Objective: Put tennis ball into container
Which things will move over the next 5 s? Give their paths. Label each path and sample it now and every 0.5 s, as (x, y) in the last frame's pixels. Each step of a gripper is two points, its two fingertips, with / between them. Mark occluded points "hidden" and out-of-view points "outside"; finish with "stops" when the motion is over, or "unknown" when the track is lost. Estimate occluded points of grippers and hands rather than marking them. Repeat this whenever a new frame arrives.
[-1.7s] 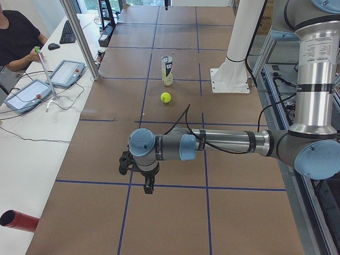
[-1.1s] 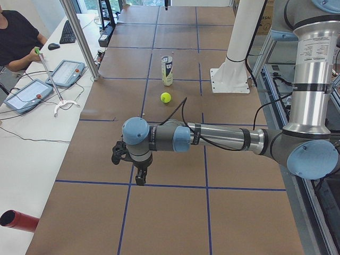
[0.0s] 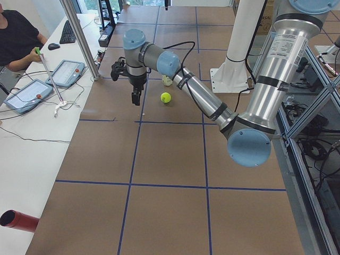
yellow tennis ball: (166, 98) (166, 98) (166, 98) (166, 98) (166, 98) (166, 98) (166, 98) (164, 94) (163, 88) (161, 80) (160, 62)
robot's left gripper: (141, 99)/(145, 85) (153, 81)/(155, 69) (158, 83)/(160, 72) (161, 92)/(163, 82) (164, 98)/(166, 88) (165, 101)/(167, 91) (166, 102)/(167, 93) (165, 104)/(166, 94) (165, 101)/(166, 94) (158, 84)/(159, 78) (153, 62)/(154, 55)

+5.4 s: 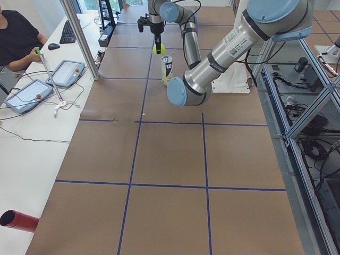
yellow tennis ball: (159, 49) (163, 51) (165, 54) (166, 57) (166, 60) stops
robot's left gripper: (159, 54)/(158, 49) (163, 56)/(162, 50) (166, 58)/(165, 52) (167, 60)/(166, 53) (166, 58)/(166, 49) (153, 64)/(156, 54) (131, 100)/(138, 90) (135, 154)/(143, 139) (146, 185)/(151, 166) (147, 191)/(152, 172) (147, 192)/(152, 173)

